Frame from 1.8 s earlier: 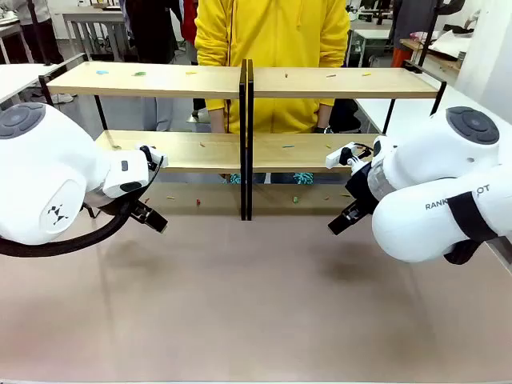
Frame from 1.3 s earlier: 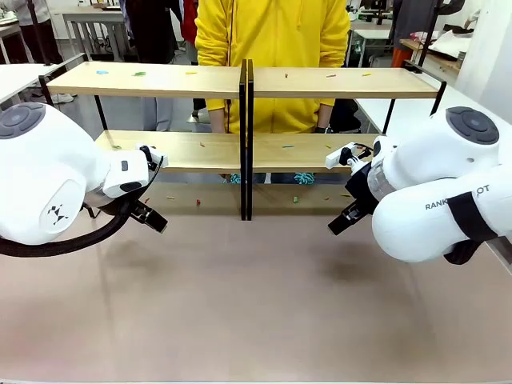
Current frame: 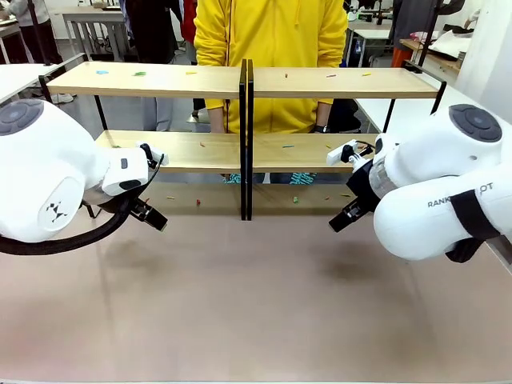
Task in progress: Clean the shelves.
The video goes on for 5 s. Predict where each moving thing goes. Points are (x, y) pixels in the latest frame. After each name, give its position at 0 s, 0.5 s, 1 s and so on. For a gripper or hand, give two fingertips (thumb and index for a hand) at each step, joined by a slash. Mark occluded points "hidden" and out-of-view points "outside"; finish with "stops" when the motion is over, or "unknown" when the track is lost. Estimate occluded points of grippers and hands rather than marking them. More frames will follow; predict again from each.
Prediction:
turquoise microfiber duster: (303, 166) (303, 166) (302, 166) (299, 158) (301, 96) (302, 33) (308, 3) (306, 0) (301, 0) (311, 3) (328, 15)
hand on the right: (310, 160)/(314, 170) (310, 160)/(314, 170) (309, 159)/(313, 169) (304, 141)/(306, 152) (297, 82)/(295, 91) (289, 24)/(285, 30) outside outside outside (302, 4)/(298, 10) (301, 15)/(297, 24)
robot's left gripper: (164, 226)/(137, 208) (112, 143)/(81, 123) (98, 128)/(50, 116) (108, 120)/(59, 116) (94, 63)/(43, 65) (112, 79)/(62, 80) (114, 82)/(65, 83) (116, 84)/(67, 83) (117, 85)/(68, 84) (119, 88)/(70, 87) (119, 89)/(70, 87)
robot's right gripper: (359, 204)/(332, 223) (412, 137)/(376, 150) (451, 134)/(396, 143) (440, 124)/(385, 134) (436, 108)/(382, 116) (431, 108)/(378, 114) (425, 107)/(373, 111) (423, 106)/(372, 110) (414, 88)/(362, 91) (405, 80)/(353, 85) (406, 80)/(353, 85)

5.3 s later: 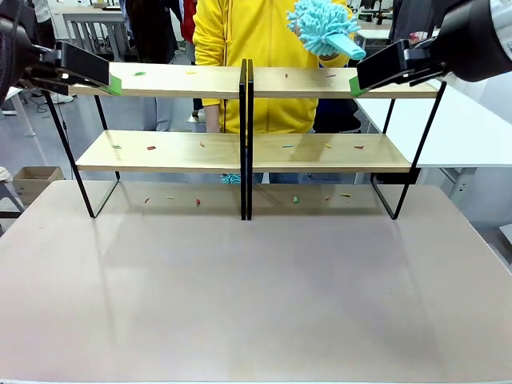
turquoise microfiber duster: (325, 28) (323, 28) (324, 27) (327, 27) (325, 25) (323, 27) (333, 25) (381, 16) (428, 6) (456, 0) hidden
turquoise microfiber duster: (230, 171) (230, 171) (230, 171) (230, 171) (230, 171) (231, 171) (233, 171) (240, 172) (247, 172) (251, 173) hidden
hand on the left: (223, 166)/(219, 172) (223, 166)/(219, 172) (223, 166)/(219, 172) (223, 166)/(219, 172) (223, 166)/(219, 172) (224, 166)/(220, 172) (226, 166)/(222, 173) (232, 167)/(227, 175) (237, 169)/(233, 178) (240, 172)/(234, 181) (239, 176)/(232, 182)
hand on the right: (301, 22)/(297, 32) (299, 24)/(295, 33) (300, 22)/(296, 30) (301, 20)/(297, 28) (300, 19)/(296, 28) (299, 21)/(295, 30) (303, 31)/(299, 40) (316, 80)/(316, 89) (330, 130)/(332, 139) (334, 166)/(338, 175) (324, 176)/(329, 184)
robot's right gripper: (406, 80)/(353, 85) (405, 81)/(353, 84) (431, 70)/(407, 30) (404, 63)/(390, 13) (339, 61)/(327, 13) (339, 52)/(332, 23) (335, 51)/(330, 30) (332, 46)/(330, 40) (371, 32)/(369, 25) outside outside

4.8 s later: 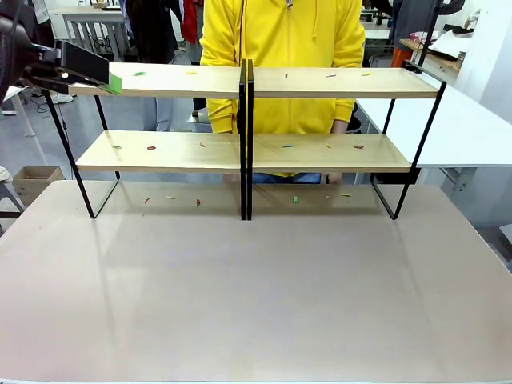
turquoise microfiber duster: hidden hidden hidden hidden hidden hidden (386, 17) (358, 28) (347, 30) stops
turquoise microfiber duster: hidden (219, 173) (246, 165) (273, 158) (285, 156) (277, 164) (295, 168) (328, 164) (356, 160) (365, 158) (345, 150)
small orange scrap: (326, 198) (326, 198) (326, 198) (326, 198) (326, 198) (326, 198) (326, 198) hidden hidden hidden (399, 193)
thin yellow scrap: (346, 195) (346, 195) (346, 195) (346, 195) (346, 195) (346, 195) (346, 195) (353, 194) hidden (399, 191) (400, 191)
hand on the left: (238, 176)/(231, 182) (239, 176)/(233, 182) (257, 154)/(250, 161) (274, 132)/(267, 140) (284, 121)/(277, 129) (281, 126)/(274, 134) (293, 130)/(287, 138) (319, 126)/(313, 135) (340, 123)/(336, 132) (347, 116)/(341, 125) (320, 116)/(314, 126)
hand on the right: (329, 176)/(334, 184) (316, 176)/(322, 183) (309, 160)/(313, 169) (302, 145)/(305, 154) (306, 139)/(308, 150) (326, 149)/(329, 160) (337, 155)/(341, 166) (338, 156)/(342, 166) (340, 156)/(344, 166) (342, 156)/(346, 166) (345, 157)/(348, 167)
robot's right gripper: outside outside outside outside outside (463, 21)/(464, 14) (428, 38)/(427, 33) (400, 48)/(397, 44) (382, 52)/(379, 48) stops

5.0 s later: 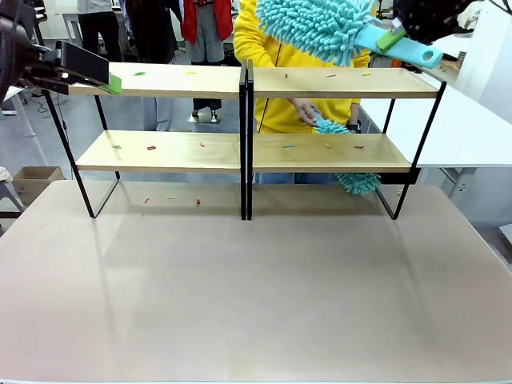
turquoise microfiber duster: (345, 32) (345, 32) (328, 52) (334, 66) (381, 62) (415, 51) (388, 33) (400, 13) hidden hidden hidden
turquoise microfiber duster: (345, 150) (314, 142) (279, 152) (252, 165) (239, 171) (238, 172) (261, 161) (270, 119) (278, 93) (287, 103) (297, 112)
small brown scrap: (286, 75) (286, 75) hidden hidden hidden hidden (380, 189) stops
thin dark scrap: (331, 76) (331, 76) hidden hidden hidden hidden (406, 206) stops
yellow scrap: (366, 74) (366, 74) hidden hidden hidden hidden (399, 191) stops
hand on the left: (320, 116)/(314, 126) (287, 115)/(286, 128) (258, 124)/(256, 135) (235, 141)/(232, 150) (226, 160)/(222, 168) (226, 162)/(223, 170) (235, 134)/(234, 143) (244, 98)/(240, 108) (253, 64)/(248, 74) (273, 70)/(267, 78) (293, 77)/(286, 83)
hand on the right: (345, 157)/(348, 167) (347, 160)/(349, 170) (344, 162)/(345, 172) (338, 168)/(340, 177) (331, 175)/(336, 183) (331, 174)/(335, 182) (334, 169)/(332, 178) (340, 167)/(337, 176) (344, 167)/(340, 177) (346, 167)/(343, 176) (348, 167)/(345, 176)
robot's right gripper: (381, 53)/(378, 49) (381, 54)/(378, 49) (361, 70)/(358, 66) (353, 83)/(348, 80) (419, 83)/(413, 80) (414, 54)/(409, 51) (397, 41)/(395, 35) (508, 16)/(510, 6) outside outside outside

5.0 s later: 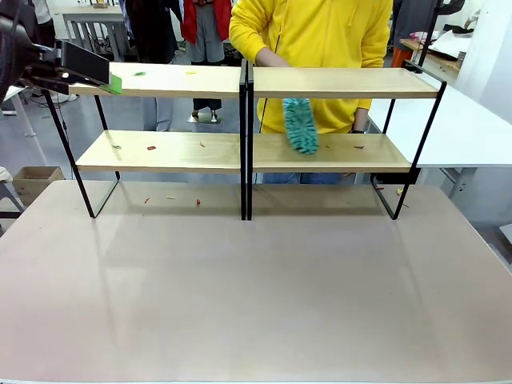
turquoise microfiber duster: hidden hidden (472, 112) (364, 219) (308, 269) (262, 248) (238, 232) (218, 222) (223, 210) (221, 209) (189, 209)
turquoise microfiber duster: (297, 112) (337, 115) (361, 124) (377, 129) (372, 116) (388, 125) (353, 132) (304, 138) hidden hidden hidden
small yellow scrap: (328, 146) hidden hidden hidden (418, 208) stops
red scrap: (359, 147) (359, 147) hidden hidden hidden hidden hidden (390, 195) stops
hand on the left: (293, 77)/(286, 83) (329, 78)/(323, 85) (351, 88)/(345, 96) (361, 100)/(354, 109) (357, 100)/(350, 106) (340, 100)/(329, 105) (308, 104)/(298, 109) (272, 108)/(264, 114) (249, 138)/(244, 147) (237, 164)/(233, 173) (228, 171)/(224, 180)
hand on the right: (348, 167)/(345, 176) (350, 167)/(347, 176) (353, 167)/(350, 176) (354, 167)/(351, 176) (354, 167)/(351, 176) outside outside (350, 169)/(347, 178) outside outside (330, 176)/(334, 183)
robot's right gripper: outside outside outside (458, 240)/(460, 238) (373, 282)/(372, 282) (301, 261)/(296, 260) (247, 241)/(242, 240) (244, 241)/(239, 240) (242, 227)/(237, 225) (241, 232)/(236, 231) (210, 233)/(205, 232)

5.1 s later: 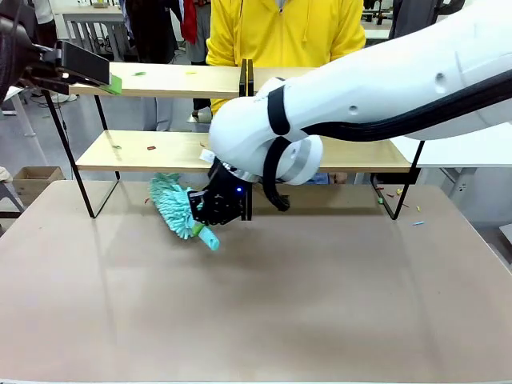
turquoise microfiber duster: (181, 210) (157, 225) (168, 241) (220, 259) (300, 288) (359, 252) (454, 149) (505, 33) (502, 20) stops
turquoise microfiber duster: hidden hidden (205, 78) (202, 94) (168, 112) (126, 116) (94, 124) (121, 111) (212, 158) hidden hidden
red scrap: (151, 148) (151, 148) (151, 148) (151, 148) (151, 148) hidden (93, 206) stops
thin orange-brown scrap: (202, 145) (202, 145) (202, 145) (202, 145) hidden hidden (76, 203) stops
thin red scrap: (146, 201) hidden (67, 304) stops
hand on the left: (226, 172)/(222, 180) (223, 142)/(218, 150) (203, 75)/(194, 82) (196, 59)/(186, 63) (183, 67)/(171, 66) (164, 74)/(151, 74) (148, 90)/(138, 94) (167, 98)/(159, 103) (218, 131)/(209, 134) (228, 169)/(221, 175) (229, 177)/(223, 183)
hand on the right: (330, 176)/(334, 183) (316, 176)/(322, 183) (317, 175)/(322, 183) (317, 175)/(322, 182) (316, 175)/(320, 182) (314, 175)/(318, 182) (315, 175)/(318, 182) (313, 175)/(315, 182) (308, 174)/(311, 182) (311, 176)/(315, 183) (313, 176)/(318, 183)
robot's right gripper: (202, 233)/(197, 232) (184, 243)/(179, 242) (226, 263)/(223, 261) (276, 253)/(275, 251) (383, 310)/(382, 309) (373, 308)/(372, 306) outside outside outside outside outside

